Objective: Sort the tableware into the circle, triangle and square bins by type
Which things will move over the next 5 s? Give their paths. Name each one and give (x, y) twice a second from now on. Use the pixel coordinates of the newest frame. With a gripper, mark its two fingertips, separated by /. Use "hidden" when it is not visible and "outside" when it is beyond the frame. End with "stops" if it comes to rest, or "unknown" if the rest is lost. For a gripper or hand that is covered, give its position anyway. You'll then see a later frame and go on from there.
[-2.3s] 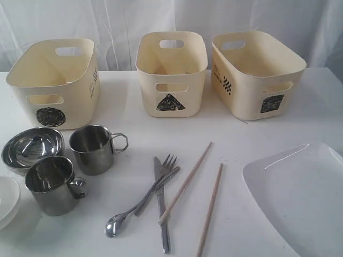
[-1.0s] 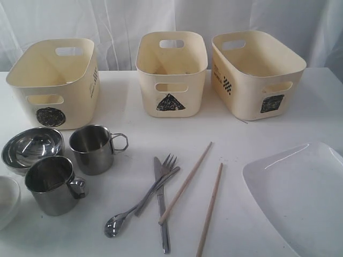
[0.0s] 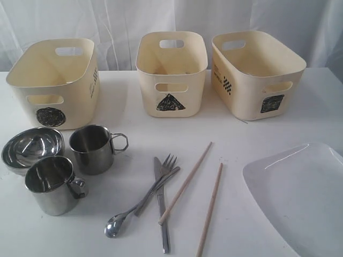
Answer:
white bowl: hidden hidden (49, 93) (54, 92) (58, 92) (58, 92) (58, 92) (58, 92) (58, 92) (62, 88) (65, 83)
steel bowl: (33, 150) (33, 150) (33, 150) (33, 150) (33, 150) (33, 150) (20, 103) (3, 23) (31, 46) (52, 74) (56, 78)
left gripper: outside outside (49, 59)/(36, 67) (35, 89)/(22, 105) (30, 122)/(17, 141) (38, 140)/(27, 149) (35, 140)/(30, 147) outside (50, 56)/(46, 59) outside (29, 123)/(30, 157)

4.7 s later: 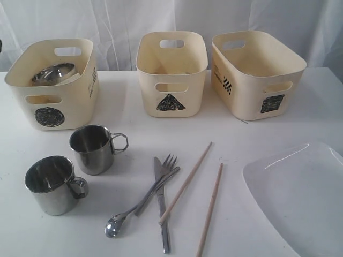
steel mug: (54, 185) (54, 185) (52, 185) (39, 154) (19, 46) (49, 59) (52, 75) (48, 92) hidden hidden (53, 101)
steel mug: (94, 149) (94, 149) (94, 149) (94, 149) (94, 149) (94, 149) (94, 149) (94, 149) (92, 151) (60, 122) hidden
left gripper: outside (29, 123)/(30, 157) (42, 173)/(29, 181) (33, 144)/(28, 151) (9, 36)/(7, 43) (43, 58)/(40, 63) (52, 62)/(51, 79) (54, 61)/(56, 94) (79, 129)/(72, 141) (56, 117)/(51, 122) outside

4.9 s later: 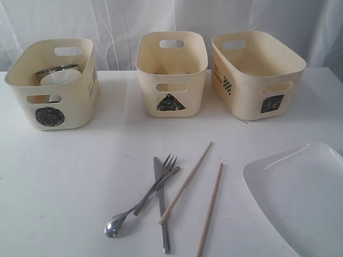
steel bowl: (57, 78) (57, 78) (65, 76) stops
steel mug: hidden (54, 56) (72, 65) stops
left gripper: outside (57, 55)/(53, 60) (51, 17)/(43, 25) outside outside outside outside outside outside outside outside

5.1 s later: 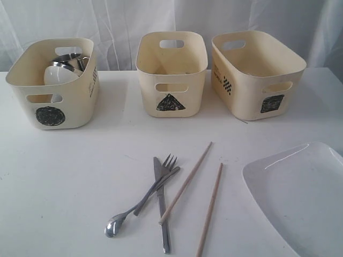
wooden chopstick: (186, 183) (186, 183) (186, 183) (186, 183) (186, 183) (186, 183) (186, 183) (188, 187) (195, 130) (196, 26) (176, 32)
right gripper: outside outside outside (173, 201)/(179, 201) (174, 197)/(183, 195) (158, 195)/(189, 193) (161, 199)/(189, 203) (185, 205)/(190, 205) (199, 145)/(204, 145) (195, 38)/(200, 38) (177, 43)/(183, 43)

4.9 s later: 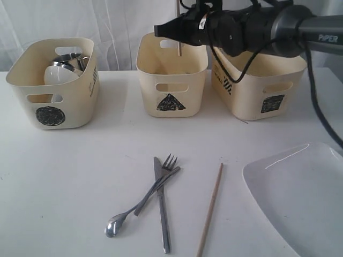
wooden chopstick: (178, 19) (165, 81) stops
wooden chopstick: (210, 211) (210, 211) (210, 211) (210, 211) (210, 211) (206, 211) (194, 184) (176, 114) (159, 44) (172, 38) (180, 44)
right gripper: (177, 40)/(182, 40) (180, 56)/(188, 57) (205, 142)/(211, 142) (185, 193)/(208, 188) (190, 217)/(215, 213) (201, 217)/(216, 216) (191, 182)/(196, 183) (174, 110)/(178, 114) (158, 39)/(160, 45) (172, 33)/(174, 38) (180, 46)/(182, 49)

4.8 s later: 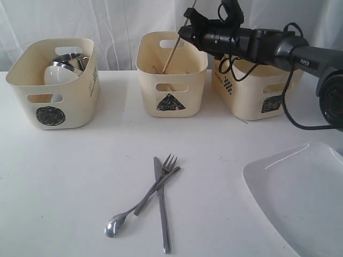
wooden chopstick: (180, 36) (180, 57) (181, 79) hidden hidden hidden hidden hidden (181, 83) stops
steel fork: (155, 185) (155, 185) (155, 185) (155, 185) (155, 185) (151, 183) (145, 177) (135, 156) (124, 135) (143, 29) (168, 64)
steel spoon: (140, 203) (140, 203) (140, 203) (140, 203) (140, 203) (140, 203) (139, 201) (135, 197) (132, 194) stops
right gripper: (180, 31)/(181, 35) (181, 68)/(184, 70) (181, 104)/(186, 105) (146, 168)/(153, 167) (130, 198)/(152, 200) (135, 202)/(152, 204) (141, 195)/(149, 196) (133, 176)/(140, 176) (125, 156)/(131, 156) (139, 45)/(145, 46) (161, 51)/(173, 54)

